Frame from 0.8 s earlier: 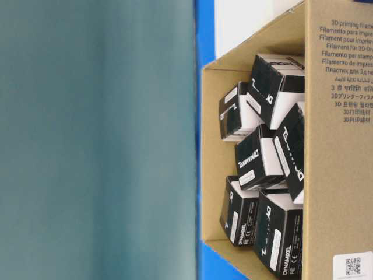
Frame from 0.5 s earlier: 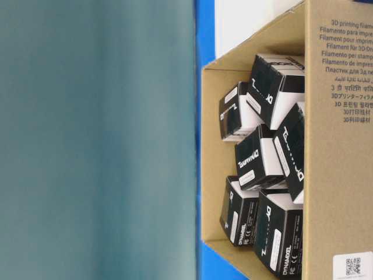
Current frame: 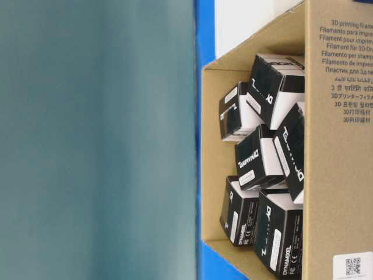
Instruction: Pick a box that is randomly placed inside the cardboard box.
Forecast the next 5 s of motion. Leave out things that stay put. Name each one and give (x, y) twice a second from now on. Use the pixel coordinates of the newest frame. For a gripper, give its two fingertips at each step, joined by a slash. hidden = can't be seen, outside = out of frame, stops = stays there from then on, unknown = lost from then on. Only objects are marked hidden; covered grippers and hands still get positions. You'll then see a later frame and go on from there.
black robot gripper: outside outside outside outside (98, 57)/(96, 64) (124, 136)/(122, 142) (152, 149)/(142, 166) (209, 144)/(192, 162) (251, 143)/(228, 160) (265, 147)/(241, 164) (280, 152)/(254, 167)

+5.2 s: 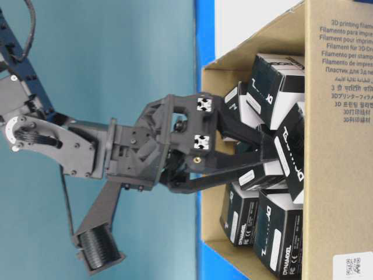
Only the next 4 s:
black and white Dynamixel box: (261, 157) (260, 159) (222, 148) (117, 97) (122, 46) (201, 6) (240, 16) (241, 16) (242, 12)
black robot gripper: (285, 148)/(258, 164) (287, 149)/(262, 164) (225, 144)/(206, 158) (120, 92)/(109, 110) (126, 41)/(117, 56) (206, 2)/(194, 12) (252, 10)/(235, 25) (241, 15)/(224, 29) (174, 26)/(160, 39)

